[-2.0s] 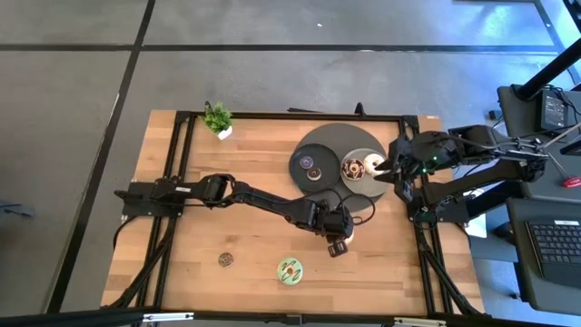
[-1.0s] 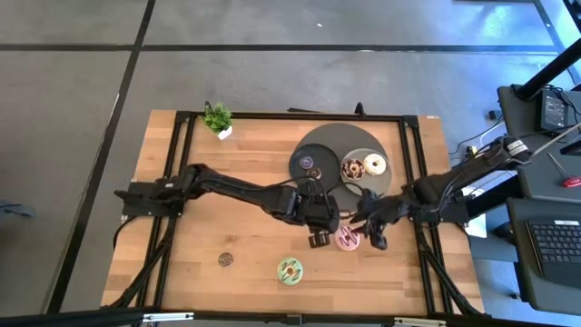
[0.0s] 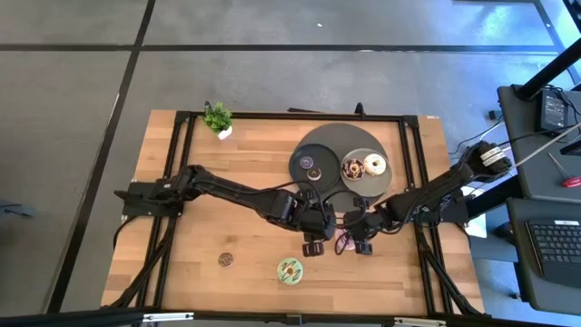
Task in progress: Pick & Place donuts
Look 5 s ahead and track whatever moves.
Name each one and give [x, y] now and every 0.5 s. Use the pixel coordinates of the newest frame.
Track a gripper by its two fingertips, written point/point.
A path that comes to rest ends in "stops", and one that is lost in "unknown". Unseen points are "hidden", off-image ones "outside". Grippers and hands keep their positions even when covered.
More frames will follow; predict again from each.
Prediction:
pink striped donut: [347, 238] [357, 213] [367, 188] [370, 181] [370, 181] [370, 182] [371, 184] hidden hidden hidden hidden
robot's left gripper: [321, 218]/[322, 228] [308, 206]/[310, 216] [277, 191]/[279, 200] [266, 175]/[270, 184] [266, 174]/[270, 184] [266, 174]/[270, 183] [266, 174]/[270, 183] [270, 182]/[273, 191] [262, 236]/[264, 244] [228, 255]/[235, 260] [221, 258]/[228, 261]
robot's right gripper: [348, 235]/[348, 227] [346, 232]/[346, 231] [367, 187]/[368, 186] [375, 179]/[376, 179] [374, 181]/[375, 181] [375, 182]/[376, 181] [372, 182]/[379, 179] [351, 180]/[355, 175] [347, 197]/[350, 190] stops

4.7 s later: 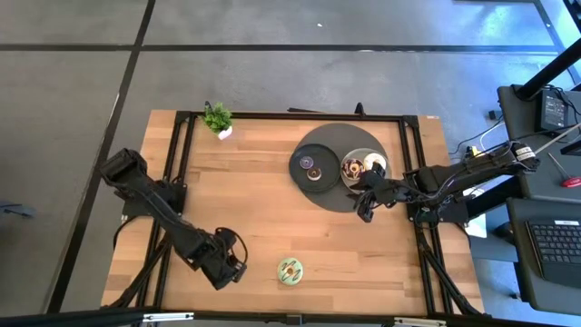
robot's left gripper: [227, 261]/[234, 266] [221, 256]/[228, 259] [225, 255]/[226, 255] [262, 221]/[262, 221] [304, 164]/[304, 164] [318, 152]/[318, 152] [317, 156]/[317, 156] [317, 158]/[317, 158] [318, 158]/[318, 158] stops
robot's right gripper: [347, 196]/[350, 188] [347, 195]/[350, 188] [347, 194]/[350, 187] [347, 194]/[350, 187] [348, 189]/[352, 183] [349, 185]/[353, 179] stops

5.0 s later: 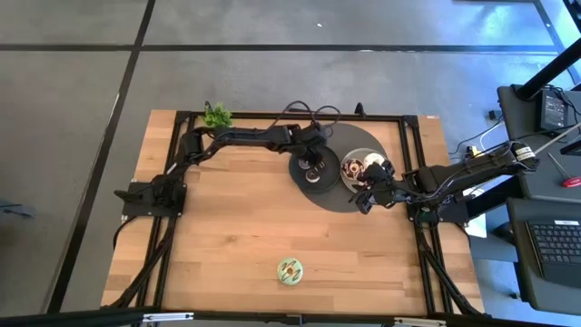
green striped donut: [290, 271] [290, 271] [290, 271] [290, 271] [290, 271] [290, 271] [290, 271] [315, 250] [331, 235] [332, 229] [331, 228]
robot's left gripper: [319, 157]/[321, 160] [321, 210]/[321, 214] [302, 257]/[302, 263] [295, 264]/[295, 270] [287, 254]/[290, 263] [288, 255]/[291, 265] [288, 256]/[290, 262] [299, 250]/[299, 250] [328, 223]/[328, 223] stops
robot's right gripper: [353, 186]/[357, 180] [352, 191]/[356, 185] [340, 206]/[340, 197] [334, 212]/[335, 204] [330, 216]/[330, 208] [330, 216]/[331, 208] [331, 216]/[331, 208] [339, 239]/[337, 230] [341, 248]/[338, 239] [342, 242]/[338, 233] [335, 241]/[332, 232]

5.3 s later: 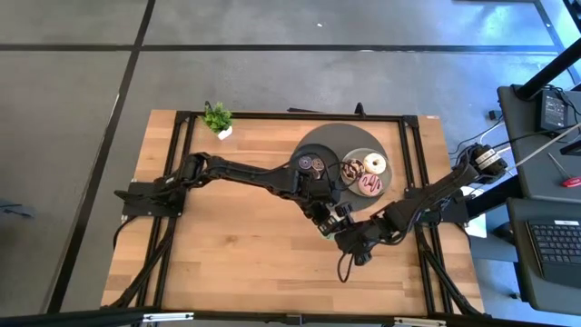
green striped donut: [330, 227] [330, 226] [335, 222] [352, 191] [362, 171] [364, 169] stops
robot's left gripper: [326, 220]/[326, 220] [326, 220]/[326, 220] [325, 214]/[327, 217] [310, 192]/[314, 198] [309, 192]/[312, 199] [309, 193]/[312, 199] [309, 193]/[312, 199] [309, 193]/[312, 199] [302, 189]/[305, 196] [311, 199]/[311, 208] [300, 195]/[299, 205]
robot's right gripper: [336, 240]/[334, 233] [336, 235]/[336, 235] [337, 234]/[337, 234] [352, 201]/[352, 201] [364, 176]/[364, 175] [363, 173]/[364, 172] [364, 176]/[364, 176] [364, 177]/[365, 174] [362, 171]/[366, 165] [349, 192]/[349, 184] [367, 210]/[364, 201]

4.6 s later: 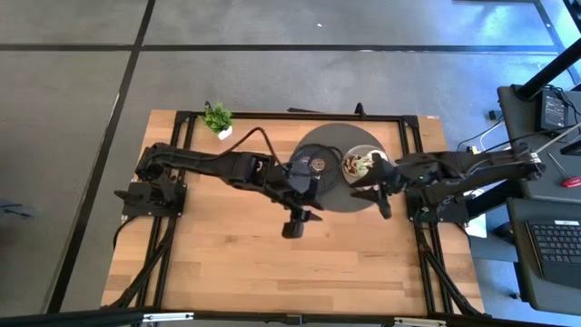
robot's left gripper: [321, 207]/[320, 216] [290, 189]/[290, 198] [250, 185]/[250, 192] [234, 185]/[232, 191] [229, 178]/[227, 185] stops
robot's right gripper: [350, 195]/[350, 187] [369, 211]/[366, 203] [366, 217]/[362, 209] [371, 210]/[368, 202] [374, 203]/[371, 196] [376, 199]/[373, 192] [370, 203]/[368, 196] stops

